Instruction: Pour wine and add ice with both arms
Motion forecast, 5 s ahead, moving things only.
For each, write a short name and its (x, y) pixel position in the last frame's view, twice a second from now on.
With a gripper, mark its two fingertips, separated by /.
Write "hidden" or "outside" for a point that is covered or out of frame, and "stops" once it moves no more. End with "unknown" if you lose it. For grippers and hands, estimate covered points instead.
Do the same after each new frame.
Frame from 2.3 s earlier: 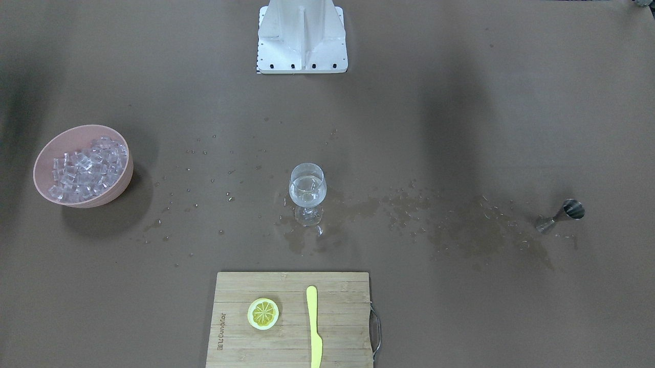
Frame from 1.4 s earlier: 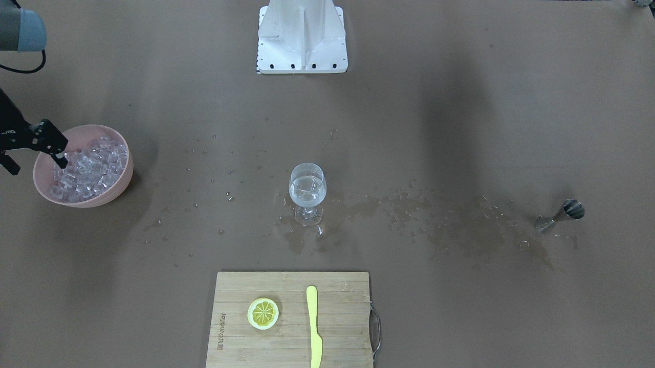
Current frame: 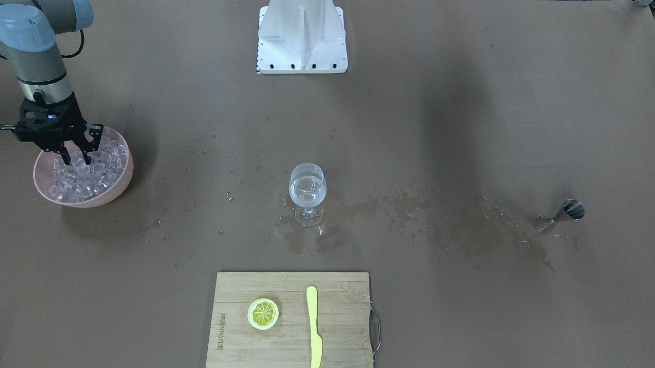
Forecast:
clear ice cube: (78, 159) (77, 160) (76, 160) (75, 160) (154, 162) (233, 163) (293, 164) (298, 163) (303, 161) (306, 160) (308, 170)
robot's right gripper: (95, 162)/(70, 163) (94, 162)/(78, 163) (92, 163)/(80, 164) (88, 161)/(75, 162) (153, 163)/(140, 166) (257, 153)/(245, 158) (300, 161)/(287, 164) (304, 158)/(292, 160) (308, 156)/(295, 158) (314, 159)/(301, 161) (316, 159)/(299, 161)

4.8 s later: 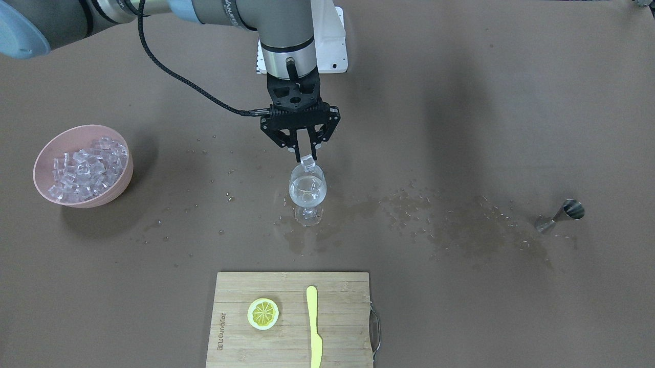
clear ice cube: (308, 162) (307, 181) (307, 188) stops
robot's right gripper: (314, 159)/(301, 161) (325, 155)/(289, 160) (322, 154)/(275, 162) (222, 182)/(171, 194) (92, 193)/(40, 206) outside outside outside stops

